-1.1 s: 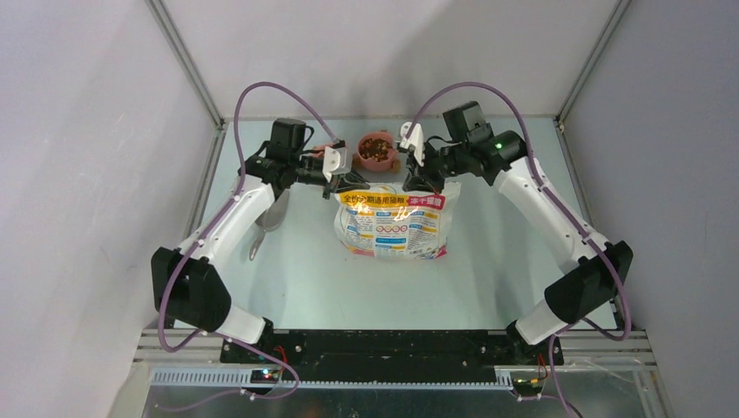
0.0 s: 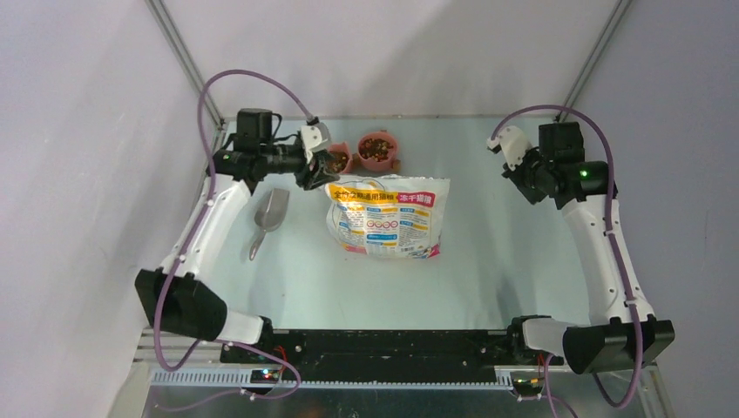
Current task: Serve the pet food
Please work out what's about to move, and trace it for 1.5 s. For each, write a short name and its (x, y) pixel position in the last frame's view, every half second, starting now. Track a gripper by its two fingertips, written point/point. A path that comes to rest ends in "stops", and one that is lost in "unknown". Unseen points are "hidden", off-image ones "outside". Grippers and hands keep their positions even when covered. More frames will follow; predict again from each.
robot's left gripper: (335, 160)/(340, 176) (263, 142)/(299, 151) (248, 241)/(278, 230) (239, 264)/(268, 252)
robot's right gripper: (524, 187)/(524, 187) (525, 156)/(527, 155) (507, 213)/(531, 219) (516, 234)/(551, 247)

